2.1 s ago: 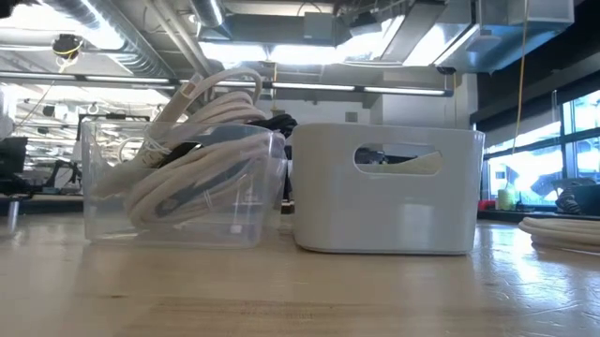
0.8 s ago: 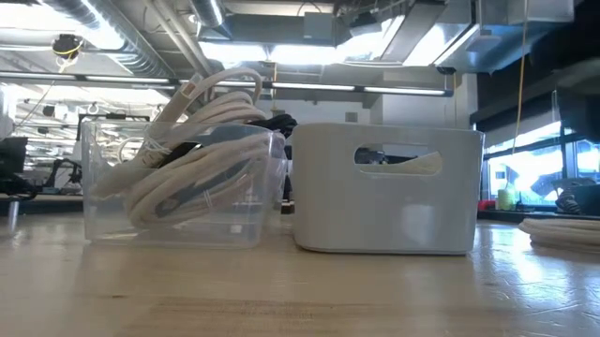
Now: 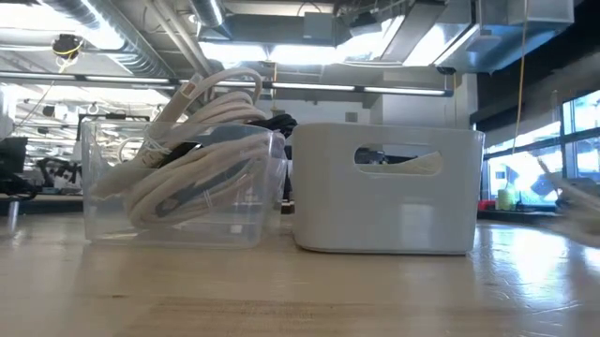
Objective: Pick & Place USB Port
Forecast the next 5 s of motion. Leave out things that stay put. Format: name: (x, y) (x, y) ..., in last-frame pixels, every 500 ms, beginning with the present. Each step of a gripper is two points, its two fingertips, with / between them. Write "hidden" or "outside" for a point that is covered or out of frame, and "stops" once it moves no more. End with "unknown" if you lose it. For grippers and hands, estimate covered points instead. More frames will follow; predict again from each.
coiled white USB cable: (579, 208) (527, 21) hidden hidden hidden hidden hidden hidden hidden (161, 32) (152, 59)
white plastic bin: (386, 188) (367, 189) stops
robot's left gripper: outside outside outside outside outside outside outside outside outside (150, 2)/(149, 1) (141, 50)/(140, 49)

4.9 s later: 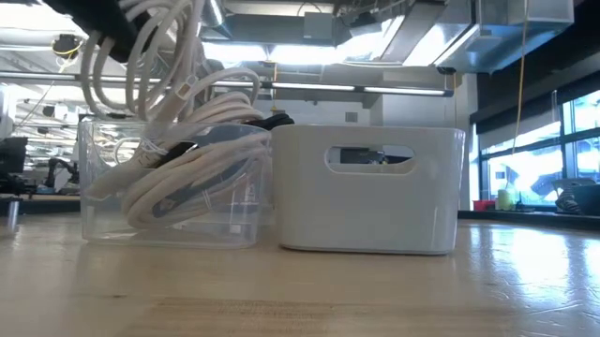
coiled white USB cable: (146, 56) (176, 68) (205, 81) (223, 90) (223, 96) (224, 101) (223, 104) (219, 102) (215, 102) (212, 103) (209, 103)
clear plastic bin: (177, 183) (177, 183) (177, 183) (178, 183) (179, 183) (180, 183) (180, 183) (175, 182) (170, 181) (165, 181) (160, 181)
robot's left gripper: (135, 45)/(134, 44) (166, 99)/(165, 98) (191, 105)/(191, 104) (210, 104)/(209, 103) (208, 128)/(208, 128) (202, 149)/(202, 149) (206, 151)/(198, 142) (195, 161)/(175, 140) (191, 139)/(179, 125) (172, 134)/(158, 119) (167, 95)/(150, 68)

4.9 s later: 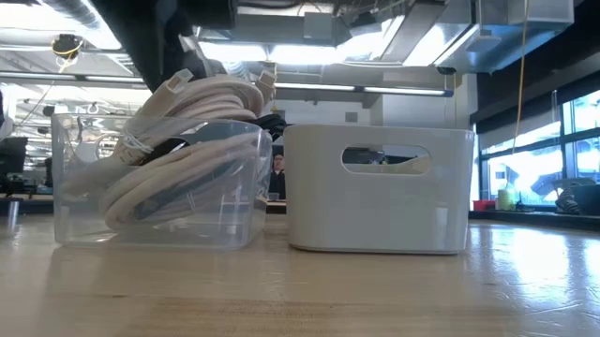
robot's left gripper: (169, 107)/(152, 82) outside outside outside outside (105, 39)/(105, 39) (123, 78)/(123, 78) (142, 88)/(142, 88) (148, 95)/(148, 95) (152, 115)/(152, 115) (155, 130)/(155, 130)
robot's right gripper: outside outside outside outside outside (553, 38)/(553, 38) (549, 98)/(549, 98) (513, 117)/(513, 117) (451, 92)/(451, 92) (440, 103)/(440, 103) (440, 128)/(440, 128)

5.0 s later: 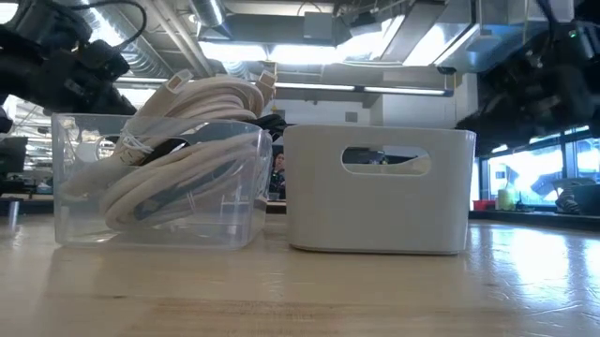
robot's left gripper: (155, 130)/(155, 130) (156, 160)/(156, 160) (156, 158)/(156, 158) (160, 144)/(160, 143) (161, 102)/(161, 102) (162, 101)/(162, 100) (162, 101)/(162, 100) (162, 101)/(162, 100) (162, 101)/(162, 100) (162, 101)/(162, 100) (147, 74)/(147, 74)
robot's right gripper: (440, 128)/(440, 128) (427, 147)/(427, 147) (426, 148)/(426, 148) (431, 104)/(431, 105) (449, 56)/(448, 58) (466, 30)/(466, 32) (466, 60)/(463, 63) (468, 77)/(466, 80) stops

